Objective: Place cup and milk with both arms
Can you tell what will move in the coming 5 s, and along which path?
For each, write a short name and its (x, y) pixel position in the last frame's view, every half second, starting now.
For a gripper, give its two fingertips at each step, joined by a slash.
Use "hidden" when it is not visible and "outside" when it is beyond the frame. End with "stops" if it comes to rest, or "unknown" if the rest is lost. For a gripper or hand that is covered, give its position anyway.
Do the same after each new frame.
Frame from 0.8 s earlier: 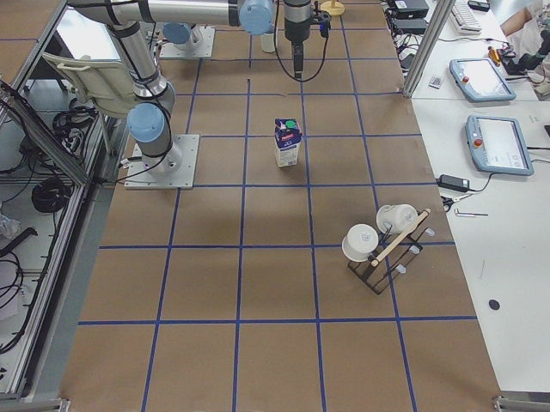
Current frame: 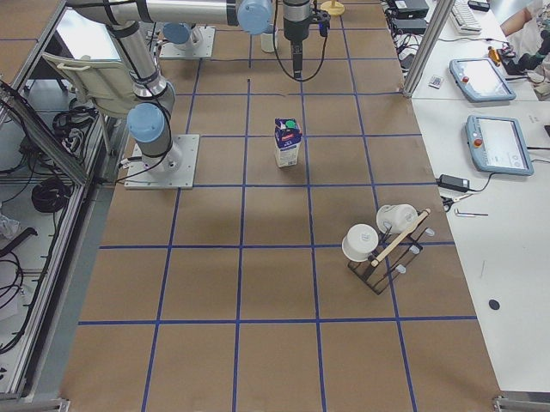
right gripper: (297, 78)/(297, 71) (297, 79)/(297, 72) (298, 80)/(298, 73) (298, 81)/(298, 74) (299, 83)/(299, 76) (299, 105)/(296, 98) (297, 122)/(294, 114) (295, 129)/(293, 120) stops
left gripper: outside outside outside outside outside outside outside (271, 31)/(276, 31) (274, 34)/(278, 34) (277, 38)/(281, 38) (278, 43)/(283, 43)

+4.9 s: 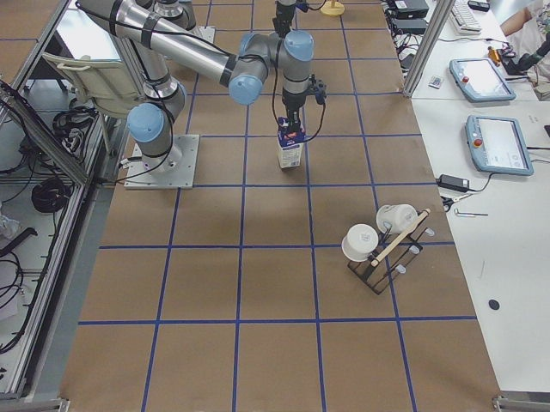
blue and white milk carton: (290, 143) (299, 136) (308, 128) (305, 116) (302, 104) (294, 100) (285, 95) (277, 90) (275, 90) stops
right gripper: (293, 130)/(291, 124) (301, 122)/(300, 116) (309, 114)/(308, 108) (307, 101)/(305, 95) (304, 89)/(303, 83) (295, 85)/(294, 78) (285, 80)/(285, 73) (276, 76)/(276, 68) (283, 73)/(283, 65) (292, 70)/(292, 63) (300, 67)/(300, 60)
left gripper: (279, 41)/(284, 41) (272, 56)/(276, 56) (265, 71)/(269, 71) (265, 72)/(269, 72) (266, 72)/(269, 72) outside outside outside outside outside outside

